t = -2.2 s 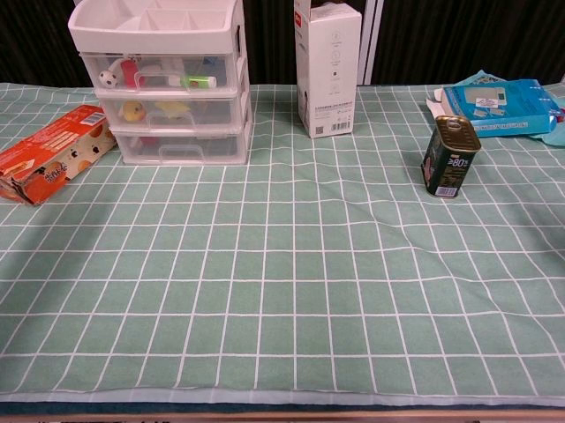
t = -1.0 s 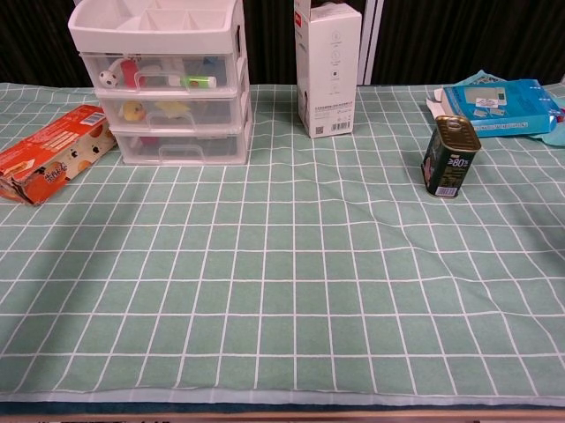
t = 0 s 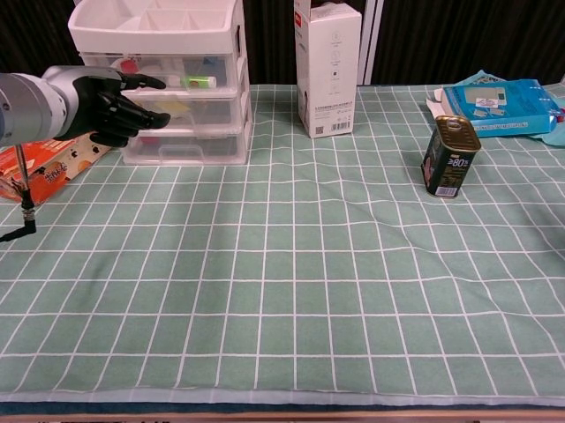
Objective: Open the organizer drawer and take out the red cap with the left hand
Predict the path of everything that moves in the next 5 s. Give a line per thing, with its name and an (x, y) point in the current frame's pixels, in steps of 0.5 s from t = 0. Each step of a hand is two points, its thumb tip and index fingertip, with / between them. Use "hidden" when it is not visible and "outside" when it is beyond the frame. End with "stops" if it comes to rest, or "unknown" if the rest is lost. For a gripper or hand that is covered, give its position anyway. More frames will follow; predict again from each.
red cap: (132, 73) (132, 73) (133, 73) (136, 72) hidden hidden hidden hidden (141, 85) hidden (141, 85)
clear plastic drawer: (165, 67) (165, 67) (166, 67) (168, 66) (169, 66) (171, 66) (173, 68) (175, 71) stops
left robot hand: (168, 117)/(164, 85) (180, 107)/(173, 84) (189, 102)/(185, 85) (191, 100)/(188, 85) (192, 100)/(189, 83) (195, 104)/(195, 85) (198, 108)/(199, 89) (198, 113)/(201, 93) (181, 123)/(189, 101) (168, 94)/(188, 59) (134, 82)/(152, 50)

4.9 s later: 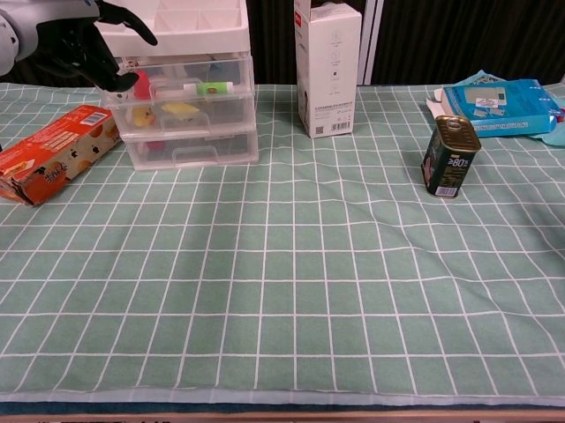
red cap: (141, 85) (141, 85) (142, 95) (143, 117) (147, 123) (147, 123) (147, 123) (147, 123) (147, 123) (149, 124) (153, 125)
clear plastic drawer: (174, 75) (174, 75) (176, 83) (178, 98) (180, 100) stops
left robot hand: (136, 77)/(154, 43) (127, 101)/(142, 75) (132, 102)/(150, 85) (128, 121)/(152, 104) (130, 106)/(152, 79) (127, 91)/(153, 59) (123, 88)/(161, 61) (121, 97)/(159, 73) (126, 112)/(161, 90) (133, 117)/(166, 98) (139, 120)/(168, 104)

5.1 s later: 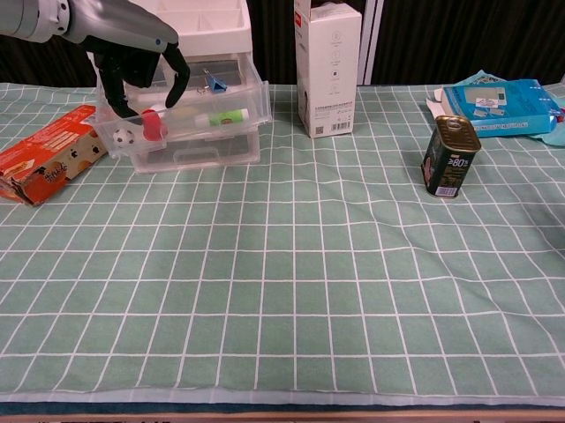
red cap: (154, 125) (154, 128) (150, 128) (151, 130) (151, 119) (154, 86) (151, 65) (134, 131) (117, 256) (110, 290) (109, 296)
left robot hand: (140, 121)/(169, 106) (139, 123)/(161, 111) (135, 120)/(153, 110) (137, 123)/(154, 114) (137, 111)/(154, 102) (138, 79)/(155, 69) (131, 56)/(152, 44) (112, 121)/(136, 110) (98, 248)/(121, 239) (89, 284)/(117, 270) (78, 250)/(132, 207)

